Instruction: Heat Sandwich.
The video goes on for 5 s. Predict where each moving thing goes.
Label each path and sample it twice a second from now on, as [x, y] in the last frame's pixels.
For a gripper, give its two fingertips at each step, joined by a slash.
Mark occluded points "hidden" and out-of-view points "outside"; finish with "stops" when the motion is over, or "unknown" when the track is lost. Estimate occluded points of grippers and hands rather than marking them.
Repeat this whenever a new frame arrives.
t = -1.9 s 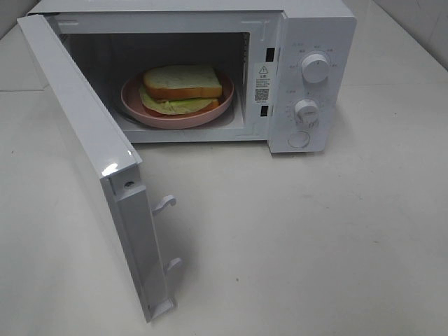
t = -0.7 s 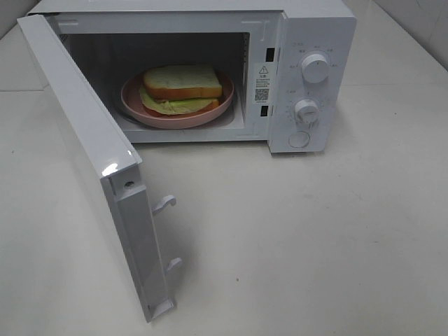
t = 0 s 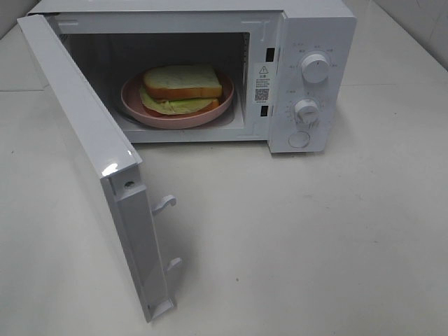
microwave door: [91, 161] [91, 161] [91, 161] [91, 161] [91, 161] [91, 161] [91, 161] [91, 161] [95, 160] [139, 128] [157, 100]
left gripper: outside outside outside outside outside outside outside [10, 97]/[19, 134] [45, 102]/[49, 136] [95, 90]/[100, 124] [157, 73]/[164, 106]

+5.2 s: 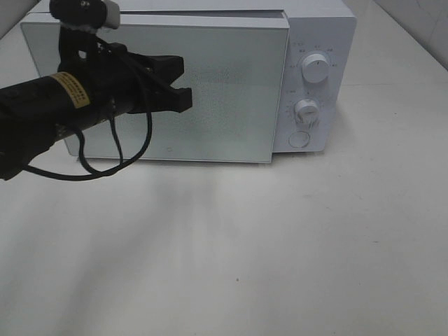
left gripper: [182, 66]/[190, 99] [226, 60]/[239, 89] [251, 54]/[267, 81] [263, 50]/[280, 77] [262, 50]/[279, 76] [243, 49]/[262, 71] [218, 93]/[234, 116] [172, 130]/[177, 160] [104, 150]/[104, 184] [34, 112]/[47, 154] outside

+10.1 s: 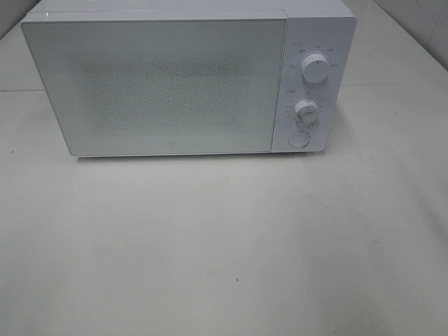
right gripper: outside [416, 78]/[442, 74] [408, 85]/[435, 84] [377, 105]/[405, 108] [346, 125]/[375, 132] [329, 132]/[362, 136] [311, 139]/[350, 140] [296, 129]/[335, 129] [285, 116]/[324, 116] [290, 111]/[322, 112] [295, 111]/[318, 111]

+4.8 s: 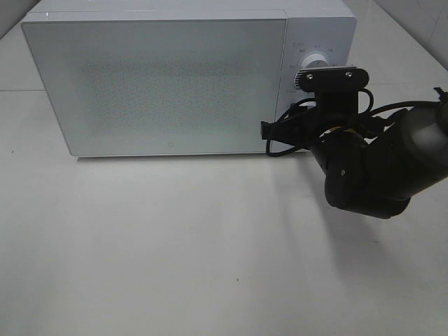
right gripper: [295, 111]/[318, 111] [295, 111]/[318, 111] [295, 107]/[317, 114] [301, 103]/[311, 119] [308, 101]/[305, 125] [312, 99]/[300, 136] [312, 95]/[300, 140] [310, 91]/[300, 143] [308, 86]/[300, 145] [291, 101]/[293, 137] [269, 120]/[285, 127]

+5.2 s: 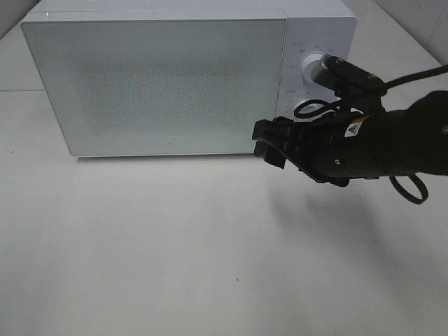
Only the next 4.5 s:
right gripper: [260, 128]/[281, 123] [305, 147]/[333, 128] [350, 166]/[384, 132] [377, 178]/[414, 135] outside outside outside outside outside outside

